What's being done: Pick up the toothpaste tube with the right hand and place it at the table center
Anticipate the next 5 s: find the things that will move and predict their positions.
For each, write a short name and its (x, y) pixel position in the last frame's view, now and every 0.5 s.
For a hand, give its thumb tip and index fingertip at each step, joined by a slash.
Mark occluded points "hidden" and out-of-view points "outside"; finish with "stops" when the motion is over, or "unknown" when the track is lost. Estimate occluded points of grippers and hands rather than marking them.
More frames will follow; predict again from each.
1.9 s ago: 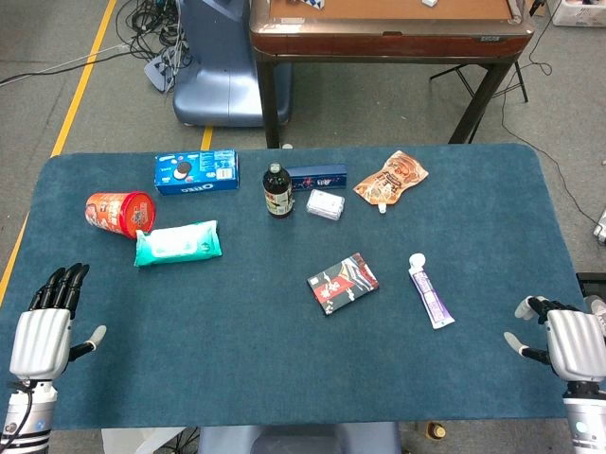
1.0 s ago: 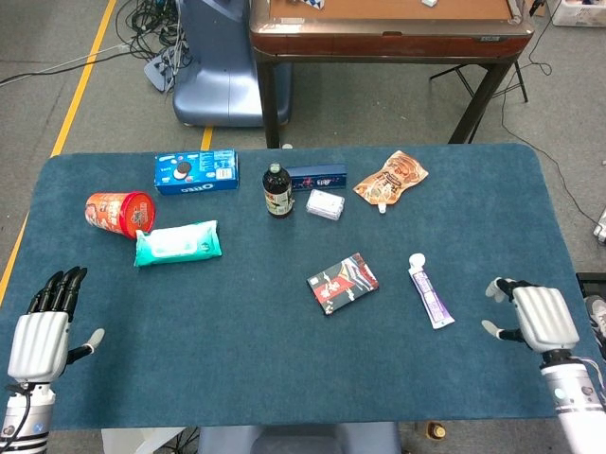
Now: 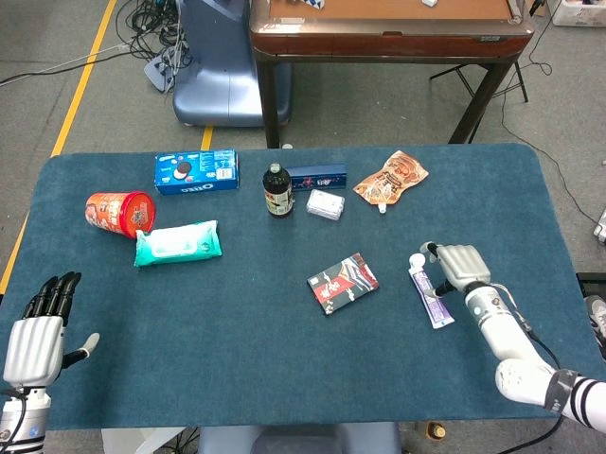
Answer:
purple and white toothpaste tube: (430, 293) (422, 293) (420, 295) (420, 296) (420, 296) (420, 296) (420, 296) (420, 294) (416, 288) (397, 288) (355, 300)
left robot hand: (98, 334)/(80, 273) (97, 334)/(79, 273) (94, 335)/(76, 274) (93, 336)/(73, 275) (91, 338)/(71, 277) (89, 339)/(70, 278) (89, 339)/(68, 277) (88, 339)/(68, 277) (97, 333)/(81, 271) (120, 322)/(119, 259) (166, 311)/(188, 266)
right robot hand: (425, 292)/(421, 251) (403, 299)/(395, 257) (395, 308)/(384, 265) (409, 308)/(399, 268) (416, 308)/(409, 276) (415, 307)/(410, 279) (415, 305)/(410, 281) (414, 302)/(409, 280) (411, 297)/(405, 277) (396, 298)/(385, 277) (360, 308)/(344, 288)

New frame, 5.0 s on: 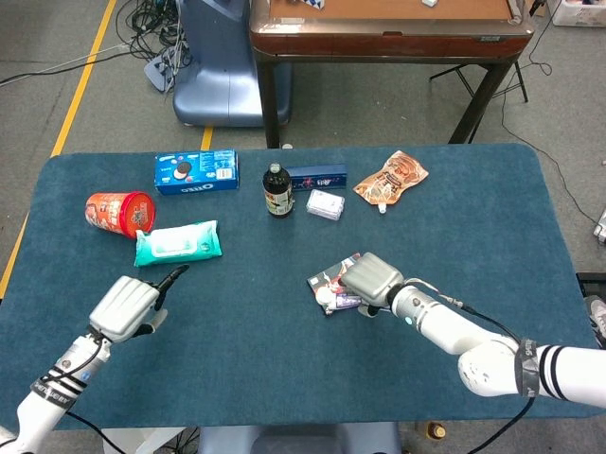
purple and white toothpaste tube: (355, 300) (325, 303) (315, 304) (306, 303) (300, 300) (299, 296) (305, 296) (297, 309) (271, 325) (249, 328) (233, 325)
left robot hand: (166, 311)/(188, 266) (212, 320)/(245, 288) (229, 326)/(263, 297) (237, 330)/(271, 301) (231, 331)/(264, 300) (225, 327)/(255, 295) (212, 320)/(233, 276) (197, 297)/(208, 256) (193, 285)/(203, 244) (193, 281)/(200, 238) (196, 281)/(202, 236)
right robot hand: (360, 308)/(344, 288) (328, 310)/(311, 292) (318, 311)/(300, 294) (311, 311)/(292, 294) (306, 307)/(289, 289) (303, 302)/(289, 285) (306, 301)/(297, 284) (297, 315)/(289, 298) (271, 332)/(265, 314) (249, 335)/(245, 316) (233, 333)/(231, 314)

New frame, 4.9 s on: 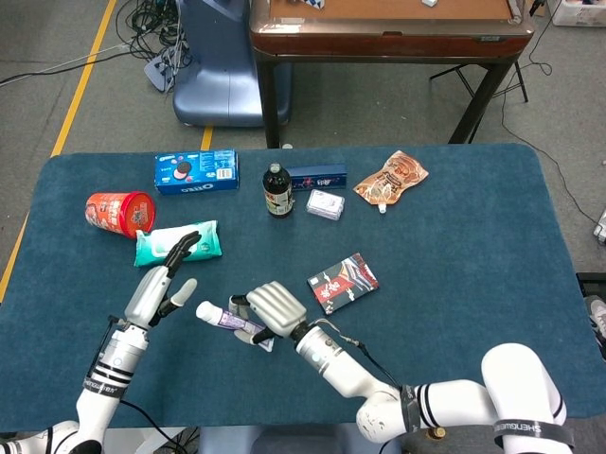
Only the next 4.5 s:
purple and white toothpaste tube: (235, 325) (224, 325) (217, 323) (214, 321) (218, 321) (239, 316) (273, 315) (271, 319) (262, 317) (264, 319)
left robot hand: (195, 281)/(201, 236) (202, 280)/(209, 237) (208, 280)/(217, 239) (214, 283)/(223, 241) (214, 283)/(222, 240) (205, 281)/(211, 236) (196, 282)/(198, 236) (193, 284)/(195, 237) (186, 286)/(178, 235) (176, 290)/(155, 231)
right robot hand: (235, 333)/(233, 314) (224, 332)/(222, 313) (215, 330)/(214, 312) (211, 328)/(213, 309) (215, 327)/(218, 307) (237, 323)/(234, 303) (272, 321)/(258, 303) (278, 331)/(251, 303) (301, 319)/(261, 271) (334, 294)/(300, 239)

